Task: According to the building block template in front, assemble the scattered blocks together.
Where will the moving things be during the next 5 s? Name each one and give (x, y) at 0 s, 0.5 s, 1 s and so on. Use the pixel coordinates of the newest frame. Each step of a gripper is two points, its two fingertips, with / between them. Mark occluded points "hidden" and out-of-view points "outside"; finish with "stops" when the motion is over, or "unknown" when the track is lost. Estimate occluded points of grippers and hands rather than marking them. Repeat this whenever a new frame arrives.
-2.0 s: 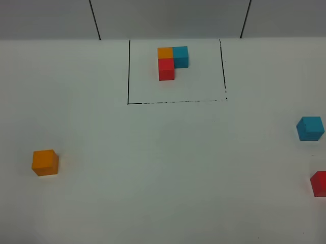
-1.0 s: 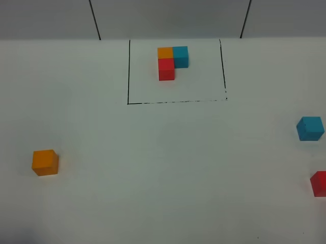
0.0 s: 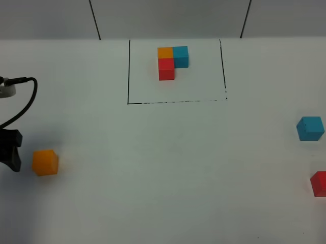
orange block: (45, 163) (45, 163) (45, 163) (45, 163) hidden hidden (161, 109) (188, 113) (191, 115) stops
left gripper: (17, 171)/(0, 173) (49, 166)/(2, 168) (56, 175)/(11, 177) (56, 175)/(20, 177) (70, 158)/(45, 165) (99, 129)/(86, 143) (156, 107)/(153, 125) (187, 107)/(184, 127) (190, 109)/(187, 128) (190, 109)/(187, 129) (187, 102)/(183, 121)

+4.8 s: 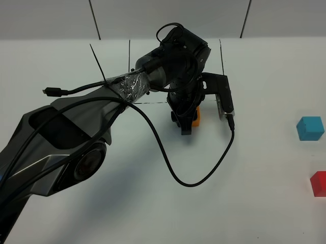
left gripper: (190, 109)/(187, 129) (181, 87)/(174, 105) (148, 72)/(128, 77) (81, 80)/(45, 70) (32, 107)/(14, 103) (3, 125)/(0, 125) outside outside outside outside outside

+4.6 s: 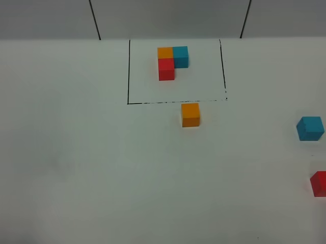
red block: (323, 184) (323, 184) (323, 184) (323, 184) (323, 184) (323, 184) (323, 184) (318, 179) (312, 173) (306, 168) (237, 150)
right gripper: outside outside outside outside outside outside (317, 188)/(325, 189) (311, 185)/(324, 186) (303, 183)/(322, 184) (296, 180)/(320, 181) (226, 163)/(246, 161)

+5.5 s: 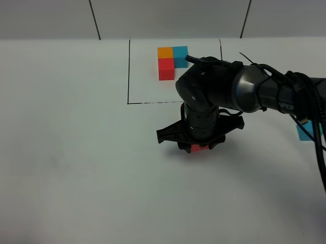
red block: (199, 139) (195, 140) (194, 138) (193, 135) (193, 132) (192, 130) stops
right gripper: (188, 152)/(211, 148) (185, 152)/(207, 150) (183, 150)/(205, 149) (183, 148)/(204, 146) (182, 145)/(203, 144) (182, 143)/(202, 142) (182, 142)/(202, 141) (181, 142)/(203, 141) (170, 139)/(216, 134) (246, 136)/(298, 135) (282, 137)/(318, 135)

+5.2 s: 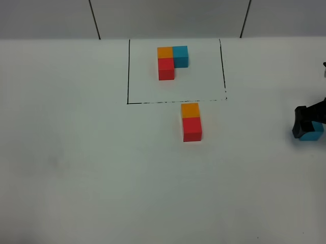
blue block: (310, 129) (310, 129) (303, 124) (270, 106) (229, 102) (224, 114) (218, 114) (214, 114) (211, 114) (209, 114) (208, 114)
right gripper: (296, 137)/(325, 136) (292, 136)/(325, 135) (295, 136)/(317, 132) (270, 124)/(281, 107) (239, 117)/(236, 98) (235, 126)/(231, 107) (229, 127)/(226, 108) (225, 127)/(222, 108) (222, 127)/(219, 109) (219, 128)/(216, 109) (217, 128)/(215, 109)

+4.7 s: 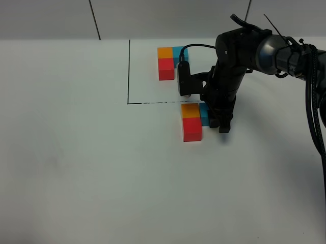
right gripper: (218, 128)/(215, 109) (217, 128)/(215, 109) (217, 128)/(215, 109) (218, 128)/(216, 104) (250, 97)/(262, 83) outside outside outside outside outside outside

